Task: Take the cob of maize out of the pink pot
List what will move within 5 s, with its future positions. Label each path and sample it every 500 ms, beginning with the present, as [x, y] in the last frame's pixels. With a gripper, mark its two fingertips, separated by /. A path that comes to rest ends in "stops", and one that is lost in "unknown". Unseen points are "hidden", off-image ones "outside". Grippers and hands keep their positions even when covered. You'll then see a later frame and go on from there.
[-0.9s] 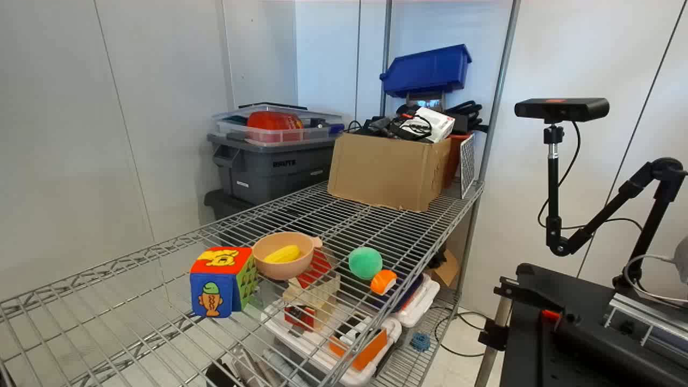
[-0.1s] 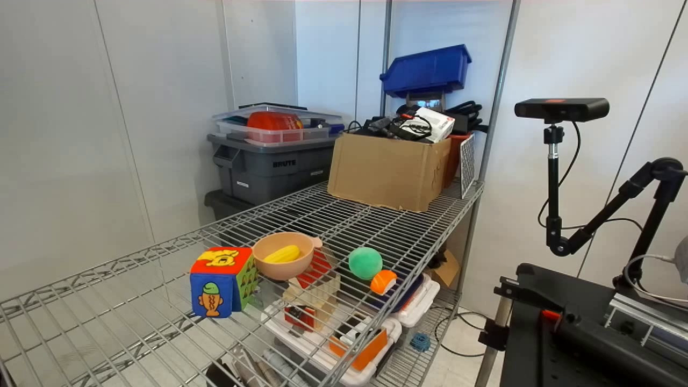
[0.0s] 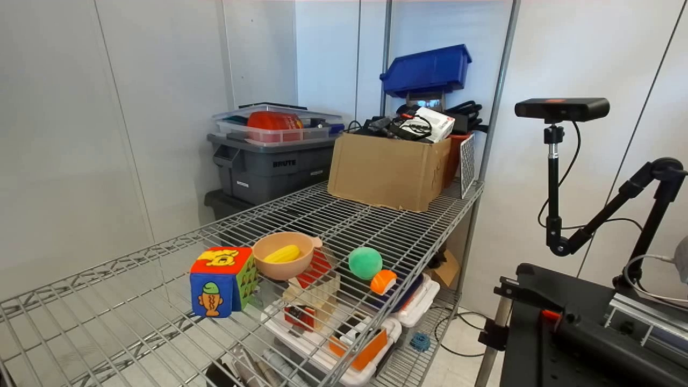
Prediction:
gripper: outside [548, 83]/[510, 80] [407, 150]/[353, 144] [329, 181]/[281, 172] [313, 213]/[275, 204] [309, 236]/[277, 229] [307, 255]/[277, 249] [306, 255]/[277, 249] [299, 261]/[287, 258] [291, 260]/[281, 258] [275, 249]/[263, 248]

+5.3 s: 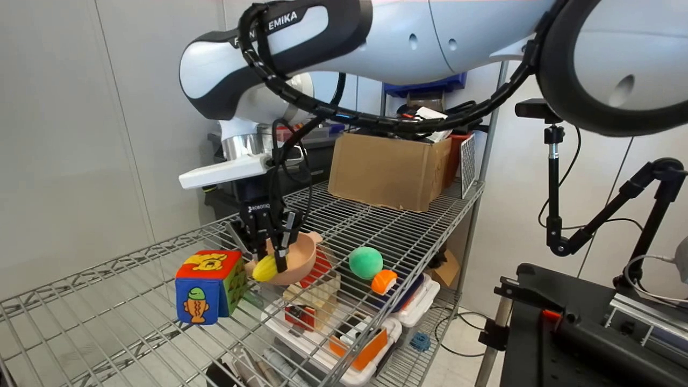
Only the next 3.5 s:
yellow corn cob: [268, 268] [283, 294] [273, 302] [257, 292] [260, 286] [273, 294] [289, 330] [290, 327]
pink pot: [286, 258] [296, 269] [308, 274] [318, 272] stops
gripper: [282, 269]/[268, 271] [302, 297]/[288, 302] [292, 304]/[276, 310] [265, 282]/[248, 290] [276, 283]/[260, 290] [288, 289]/[271, 298] [300, 280]/[257, 303] [294, 248]/[245, 271]

